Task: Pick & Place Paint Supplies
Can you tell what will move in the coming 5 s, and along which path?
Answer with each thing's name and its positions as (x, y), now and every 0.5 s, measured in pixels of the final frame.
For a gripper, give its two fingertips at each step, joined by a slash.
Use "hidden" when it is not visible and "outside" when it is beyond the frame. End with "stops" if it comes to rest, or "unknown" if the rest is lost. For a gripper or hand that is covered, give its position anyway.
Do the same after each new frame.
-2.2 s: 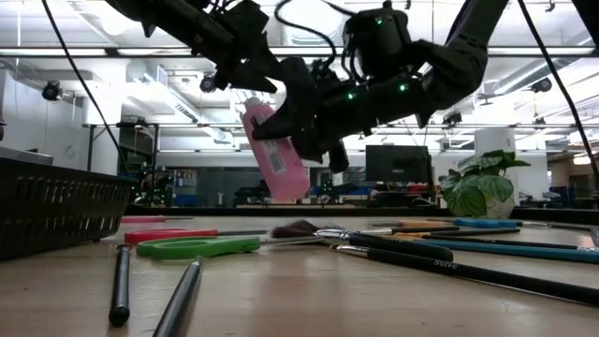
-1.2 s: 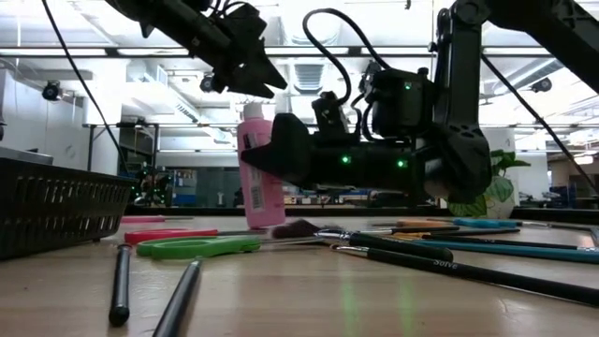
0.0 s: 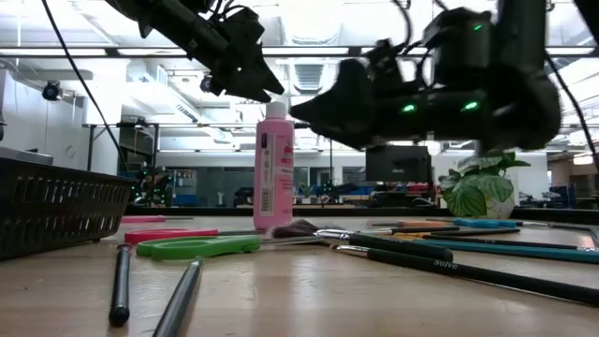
robot's left gripper: (271, 100)/(282, 92) (270, 101)/(281, 93) (270, 101)/(281, 93) (270, 101)/(281, 93) (270, 101)/(281, 93) (270, 101)/(281, 93) (269, 102)/(282, 92) (247, 97)/(258, 85) (221, 92)/(220, 76) (224, 102)/(226, 85) (232, 130)/(236, 115)
robot's right gripper: (293, 114)/(312, 128) (371, 107)/(378, 117) (423, 105)/(423, 115) (441, 98)/(440, 105) (449, 97)/(447, 104) stops

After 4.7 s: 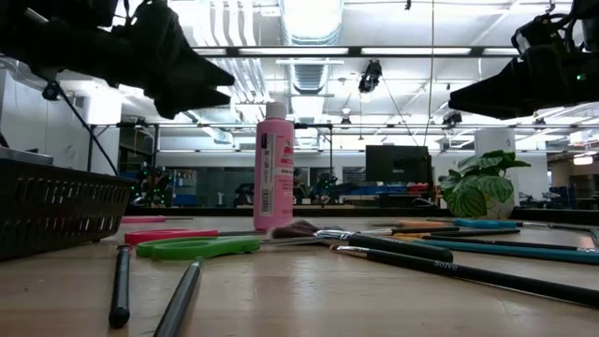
pink paint bottle: (274, 169) (274, 169) (274, 169) (274, 169) (274, 169) (274, 169) (275, 165) (251, 138) (142, 103) (33, 67) (4, 81)
robot's left gripper: (230, 100)/(233, 83) (240, 122)/(243, 107) (247, 140)/(251, 131) (262, 154)/(272, 146) (279, 151)/(295, 144) (284, 154)/(298, 149) (287, 153)/(295, 149) (274, 117)/(283, 109) (197, 90)/(214, 80) (4, 72)/(46, 79) outside

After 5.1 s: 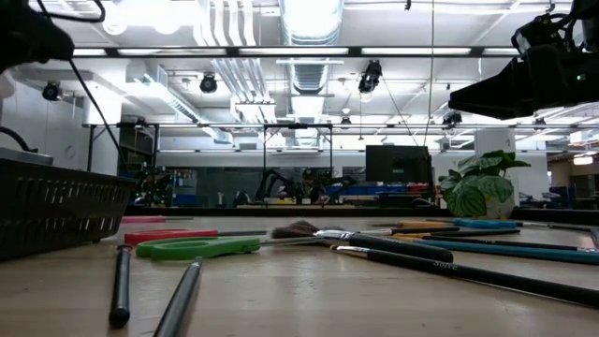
robot's left gripper: outside outside outside outside outside (72, 106)/(106, 84) (176, 71)/(188, 50) (183, 82)/(193, 64) (184, 77)/(196, 56) (209, 72)/(228, 47) (215, 67)/(250, 31)

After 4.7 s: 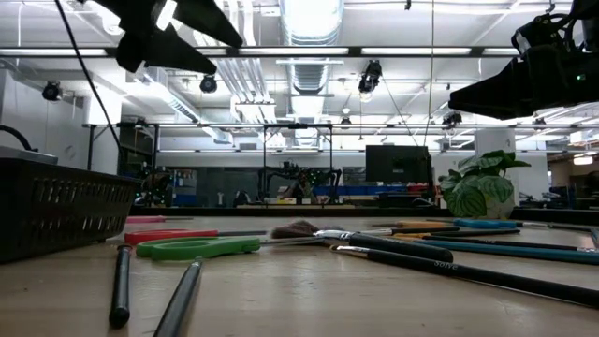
black paintbrush: (121, 284) (121, 284) (121, 284) (121, 284) (121, 284) (121, 284) (122, 284) (126, 285) (161, 268) (155, 179) (137, 74)
black fine-tipped paintbrush: (182, 299) (182, 299) (182, 299) (182, 299) (182, 299) (182, 299) (182, 299) (182, 299) (194, 299) (227, 298) (265, 298)
robot's left gripper: (218, 68)/(242, 42) (175, 89)/(227, 60) (75, 69)/(189, 66) (61, 155)/(198, 154) (30, 258)/(179, 247) (56, 271)/(171, 261) (107, 267)/(149, 263) (132, 264)/(135, 264) (149, 252)/(150, 251) (181, 171)/(182, 171) (128, 49)/(129, 49)

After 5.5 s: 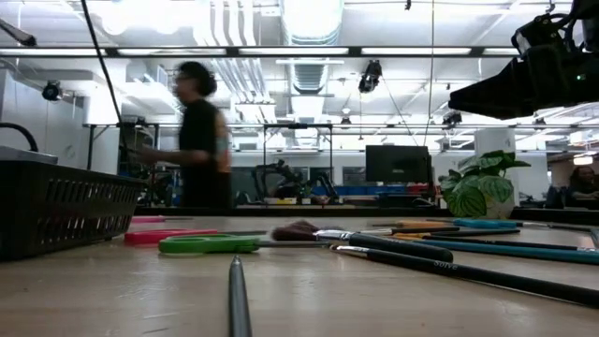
black fine-tipped paintbrush: (238, 299) (238, 299) (248, 299) (259, 299) stops

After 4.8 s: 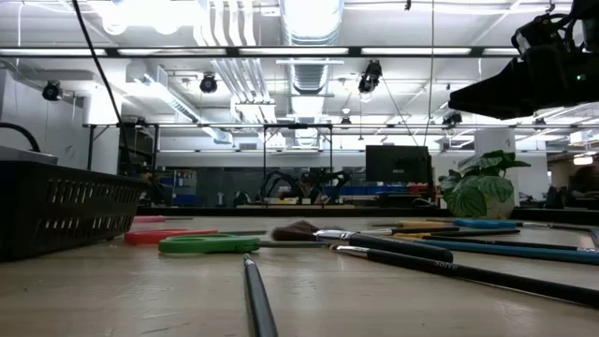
robot's left gripper: outside (241, 27)/(272, 3) (289, 68)/(318, 41) (264, 124)/(305, 103) (228, 221)/(277, 210) (228, 270)/(277, 260) (230, 274)/(273, 265) (250, 271)/(252, 271) (251, 272)/(253, 271) (250, 253)/(252, 253) (250, 245)/(252, 244)

